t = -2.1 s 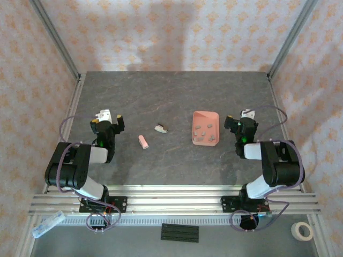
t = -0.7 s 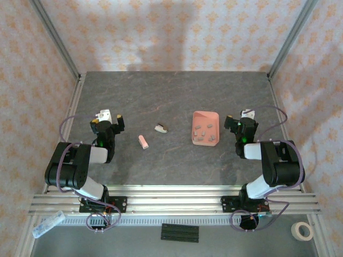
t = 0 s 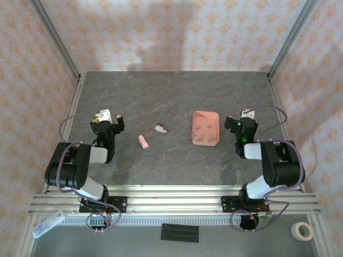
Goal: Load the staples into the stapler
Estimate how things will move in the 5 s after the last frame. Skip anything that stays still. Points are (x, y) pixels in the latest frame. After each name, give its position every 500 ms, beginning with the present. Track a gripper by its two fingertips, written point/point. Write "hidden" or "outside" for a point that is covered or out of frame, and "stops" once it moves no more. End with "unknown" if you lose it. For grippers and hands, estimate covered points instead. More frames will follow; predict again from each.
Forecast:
pink mini stapler: (143, 142) (143, 142) (143, 142) (143, 142) (143, 142) (143, 142) (143, 142) (144, 139) (146, 133) (154, 129) (162, 131)
robot's left gripper: (98, 119)/(117, 116) (101, 114)/(119, 112) (115, 106)/(128, 104) (134, 127)/(145, 126) (136, 139)/(147, 138) (136, 140)/(145, 139) (139, 138)/(146, 137) (139, 138)/(145, 137) (141, 133)/(145, 133) (152, 125)/(155, 125) (162, 126)/(164, 128)
robot's right gripper: (231, 117)/(249, 121) (234, 105)/(252, 111) (213, 107)/(231, 114) (202, 118)/(218, 126) (202, 120)/(218, 127) (200, 122)/(217, 129) (200, 122)/(216, 129) (199, 121)/(216, 128) (197, 122)/(214, 128) (184, 118)/(198, 122) (176, 120)/(188, 123)

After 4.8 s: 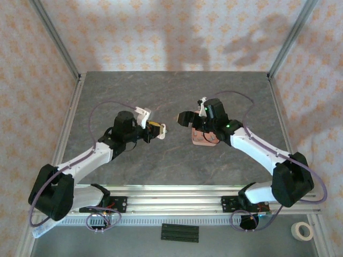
pink mini stapler: (161, 131) (163, 132) (164, 133) (165, 134) (166, 135) (167, 135) (168, 136) (172, 134) (174, 133) (175, 130) (179, 125)
robot's left gripper: (159, 126)/(161, 127) (164, 126)/(165, 129) (165, 129)/(166, 132) (166, 130)/(167, 133) (166, 128)/(167, 131) (167, 128)/(168, 131) (170, 131)/(171, 134) (174, 130)/(174, 133) (176, 128)/(177, 132) (174, 120)/(177, 129) (145, 108)/(157, 113)
robot's right gripper: (179, 119)/(192, 122) (171, 124)/(182, 125) (167, 127)/(177, 128) (170, 129)/(180, 130) (177, 139)/(187, 141) (182, 127)/(195, 123) (179, 136)/(185, 124) (173, 142)/(176, 129) (172, 142)/(173, 133) (173, 135)/(174, 131) (177, 124)/(180, 124)

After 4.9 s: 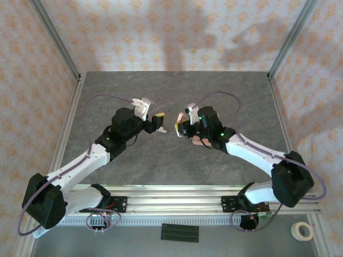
white and beige mini stapler: (161, 128) (161, 128) (161, 128) (161, 128) (161, 128) (161, 128) (161, 129) (162, 128) (168, 121) (167, 121) (166, 123)
robot's left gripper: (152, 107)/(163, 114) (135, 117)/(148, 118) (136, 122)/(149, 123) (136, 123)/(149, 123) (130, 121)/(143, 120) (122, 123)/(135, 120) (122, 123)/(134, 120) (123, 125)/(135, 122) (147, 127)/(155, 129) (156, 125)/(164, 130) (161, 124)/(168, 130)
robot's right gripper: (178, 125)/(181, 124) (178, 126)/(181, 127) (179, 129)/(182, 129) (177, 129)/(184, 130) (171, 122)/(181, 122) (156, 126)/(169, 121) (154, 131)/(164, 124) (158, 128)/(162, 126) (167, 112)/(171, 112) (164, 115)/(168, 116) (165, 116)/(168, 117)

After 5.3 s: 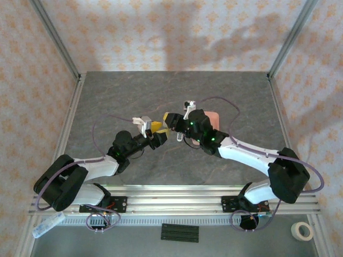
white and beige mini stapler: (166, 123) (166, 124) (167, 125) (167, 125) (168, 127) (169, 131) (171, 137) (172, 140) stops
robot's left gripper: (162, 124)/(169, 130) (166, 124)/(173, 131) (165, 121)/(172, 128) (169, 123)/(172, 126) (170, 125)/(173, 128) (170, 132)/(172, 136) (172, 139)/(173, 143) (172, 141)/(173, 146) (174, 142)/(175, 147) (173, 137)/(175, 146) (173, 133)/(176, 142)
robot's right gripper: (166, 116)/(169, 117) (166, 116)/(169, 117) (166, 118)/(169, 119) (166, 117)/(170, 119) (167, 118)/(175, 119) (179, 127)/(190, 120) (185, 143)/(189, 128) (179, 145)/(179, 133) (179, 144)/(178, 137) (179, 142)/(179, 138) (177, 143)/(176, 140)

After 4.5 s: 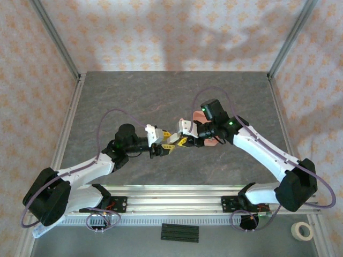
white and beige mini stapler: (173, 139) (173, 138) (174, 137) (172, 136) (171, 134) (170, 133) (169, 134) (170, 132) (170, 130) stops
robot's left gripper: (173, 137)/(175, 146) (173, 133)/(176, 142) (174, 135)/(175, 139) (172, 134)/(174, 138) (172, 132)/(174, 136) (171, 130)/(173, 134) (170, 132)/(171, 136) (171, 131)/(172, 135) (174, 123)/(175, 127) (172, 123)/(174, 126) (173, 125)/(175, 129)
robot's right gripper: (179, 142)/(179, 138) (177, 143)/(176, 140) (178, 143)/(178, 140) (176, 145)/(176, 142) (174, 146)/(175, 140) (177, 143)/(180, 134) (177, 135)/(182, 132) (175, 136)/(179, 135) (169, 138)/(173, 137) (174, 137)/(180, 134) (179, 142)/(186, 131)

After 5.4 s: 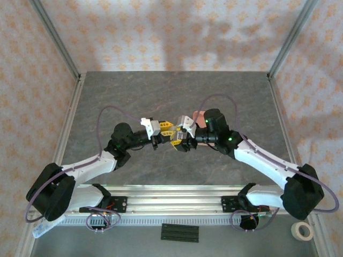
robot's left gripper: (174, 127)/(176, 131) (176, 126)/(177, 130) (171, 118)/(177, 130) (146, 113)/(160, 124) (133, 119)/(150, 126) (132, 119)/(149, 126) (132, 119)/(149, 126) (132, 120)/(149, 126) (132, 120)/(149, 127) (134, 122)/(150, 130) (144, 117)/(158, 120)
robot's right gripper: (172, 142)/(175, 130) (168, 142)/(168, 133) (169, 138)/(170, 134) (170, 131)/(173, 130) (170, 133)/(173, 133) (171, 130)/(173, 130) (168, 131)/(174, 132) (168, 132)/(174, 133) (168, 131)/(175, 133) (169, 127)/(178, 128) (184, 122)/(192, 124)

